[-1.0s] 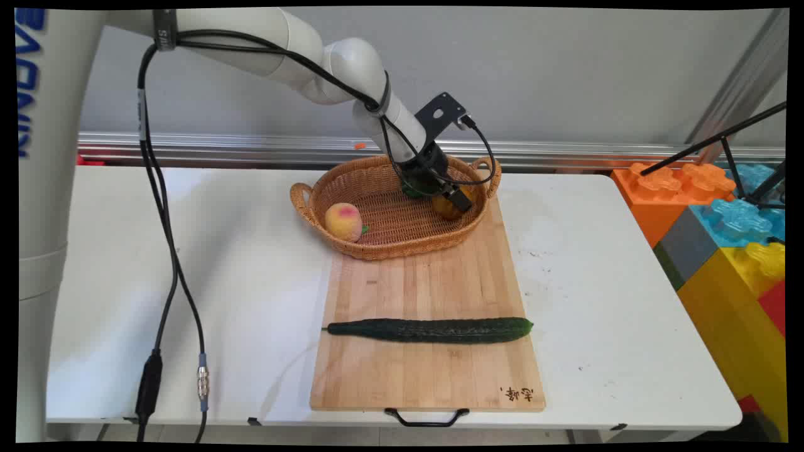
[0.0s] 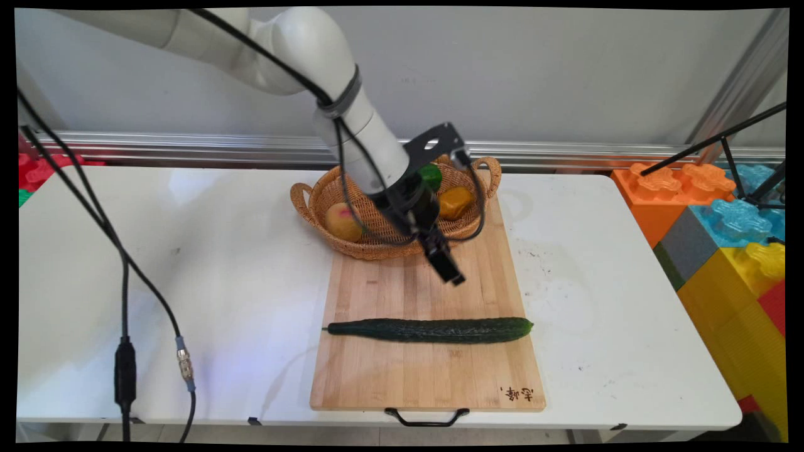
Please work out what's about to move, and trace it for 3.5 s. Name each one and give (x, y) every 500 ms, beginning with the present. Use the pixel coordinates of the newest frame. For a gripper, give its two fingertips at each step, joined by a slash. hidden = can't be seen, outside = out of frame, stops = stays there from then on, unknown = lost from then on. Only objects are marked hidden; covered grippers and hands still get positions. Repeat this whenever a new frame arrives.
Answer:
long green cucumber: (430, 330) (430, 330) (430, 330) (430, 330) (434, 310) (437, 244) (426, 187) (409, 186)
black robot gripper: (457, 281)/(446, 246) (443, 324)/(438, 282) (436, 350)/(432, 306) (440, 346)/(437, 320) (444, 324)/(440, 300) (446, 257)/(441, 236) (432, 199)/(430, 180) (412, 196)/(414, 177)

